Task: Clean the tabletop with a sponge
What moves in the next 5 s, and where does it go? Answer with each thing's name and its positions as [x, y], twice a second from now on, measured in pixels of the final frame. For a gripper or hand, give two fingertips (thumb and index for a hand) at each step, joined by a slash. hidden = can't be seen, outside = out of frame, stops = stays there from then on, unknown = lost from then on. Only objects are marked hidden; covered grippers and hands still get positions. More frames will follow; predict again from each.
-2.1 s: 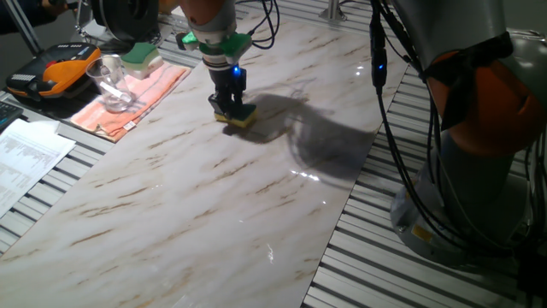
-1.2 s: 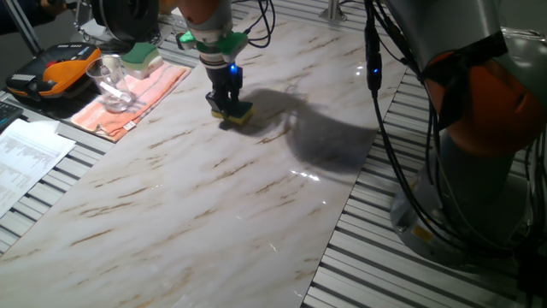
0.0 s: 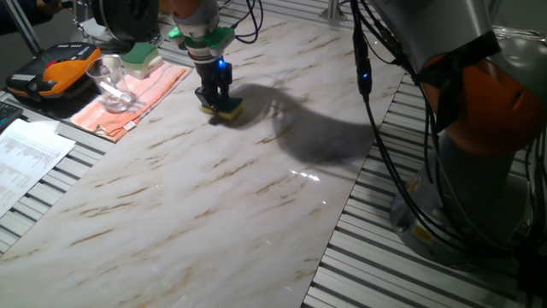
yellow and green sponge: [222, 107] [220, 102] [218, 98] [218, 98] [219, 101] [217, 103] [215, 106] [213, 109] [211, 112] [207, 118] [202, 125]
human hand: [67, 5]/[60, 2] [66, 4]/[59, 1] [65, 4]/[58, 1] [65, 4]/[58, 1] [66, 5]/[59, 2] [66, 5]/[59, 2] [66, 6]/[57, 2] [65, 8]/[55, 2] [65, 9]/[53, 3] [63, 11]/[51, 3] [58, 13]/[46, 7]
gripper: [215, 110]/[224, 100] [211, 108]/[219, 98] [206, 102]/[214, 93] [212, 100]/[220, 90] [212, 105]/[220, 96] [210, 105]/[218, 97] [207, 110]/[216, 101] [204, 114]/[213, 105] [203, 117]/[212, 108] [198, 122]/[207, 113] [194, 128]/[204, 118]

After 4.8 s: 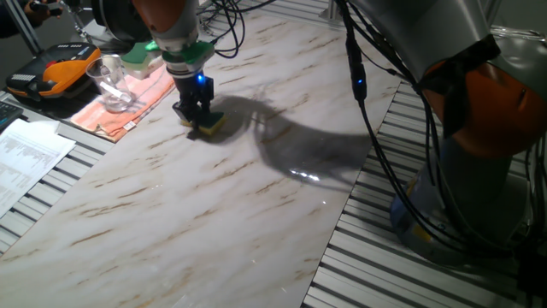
yellow and green sponge: [203, 122] [199, 128] [194, 134] [189, 140] [185, 145] [181, 150] [179, 152] [177, 154] stops
human hand: [60, 12]/[47, 6] [56, 15]/[44, 9] [55, 16]/[42, 11] [52, 18]/[40, 13] [50, 21]/[38, 16] [48, 23]/[36, 19] stops
gripper: [195, 124]/[205, 115] [191, 132]/[201, 122] [184, 135]/[195, 126] [179, 141]/[190, 132] [174, 147]/[186, 137] [169, 155]/[181, 145] stops

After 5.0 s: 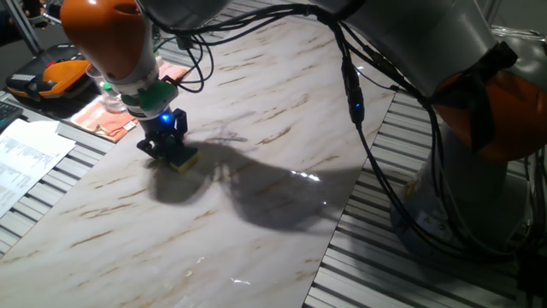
yellow and green sponge: [177, 157] [178, 156] [178, 155] [178, 155] [178, 153] [178, 152] [184, 150] [191, 148] [196, 145] [201, 142] [205, 140]
gripper: [167, 158]/[179, 147] [168, 159]/[179, 147] [168, 159]/[178, 148] [168, 159]/[178, 148] [168, 159]/[178, 147] [169, 155]/[179, 144] [176, 155]/[184, 143] [182, 153]/[190, 141] [191, 149]/[198, 138] [194, 146]/[201, 134] [198, 146]/[205, 135]

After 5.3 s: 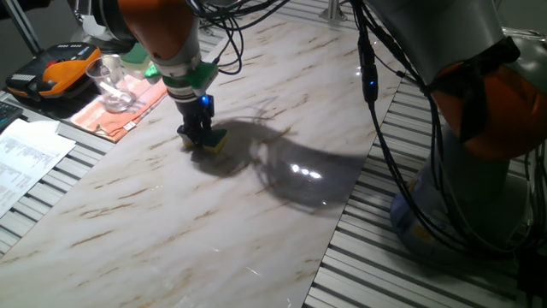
yellow and green sponge: [206, 140] [208, 140] [203, 138] [200, 140] [194, 143] [187, 146] [186, 146] [185, 146] [183, 147] [178, 153] [174, 158]
gripper: [201, 145]/[209, 134] [201, 144]/[209, 134] [196, 141]/[204, 130] [194, 143]/[202, 132] [185, 147]/[195, 136] [180, 149]/[189, 138] [178, 151]/[188, 141] [179, 149]/[188, 139] [175, 150]/[185, 139] [169, 156]/[180, 145] [164, 161]/[175, 150]

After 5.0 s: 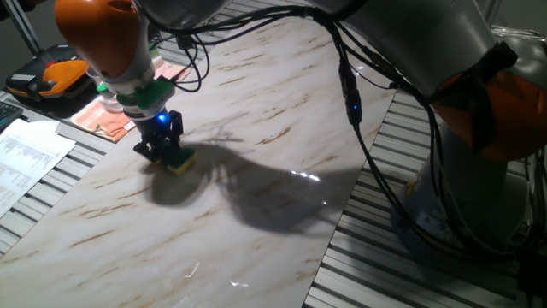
yellow and green sponge: [174, 158] [170, 163] [166, 166] [162, 174] [158, 176] [154, 183] [150, 189] [147, 198] [146, 205] [149, 210] [155, 209]
gripper: [164, 161]/[175, 150] [161, 166]/[173, 155] [156, 168]/[168, 156] [151, 176]/[164, 165] [147, 179]/[160, 167] [143, 186]/[156, 174] [139, 194]/[153, 183] [135, 202]/[150, 191] [133, 206]/[148, 194] [136, 209]/[151, 197] [140, 214]/[154, 201]

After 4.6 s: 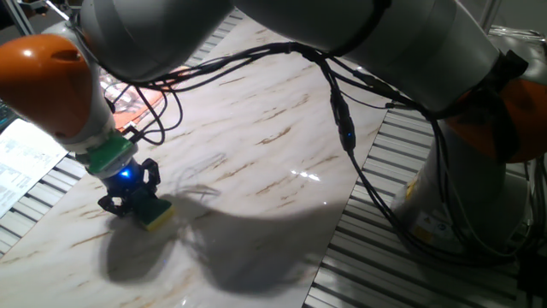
yellow and green sponge: [150, 211] [156, 208] [162, 205] [168, 201] [173, 194] [179, 186] [179, 186] [181, 187] [179, 191] [176, 195] [173, 200]
human hand: [46, 14]/[34, 8] [49, 12]/[37, 6] [51, 11]/[39, 5] [54, 9]/[42, 3] [55, 6]/[43, 2] [56, 3]/[45, 1] [56, 3]/[45, 1] [56, 4]/[45, 1] stops
gripper: [137, 211]/[151, 198] [141, 213]/[155, 199] [148, 208]/[161, 195] [157, 203]/[170, 190] [167, 196]/[178, 183] [172, 185]/[183, 173] [166, 188]/[178, 176] [171, 188]/[182, 175] [168, 195]/[179, 182] [164, 196]/[176, 184] [161, 202]/[174, 190]

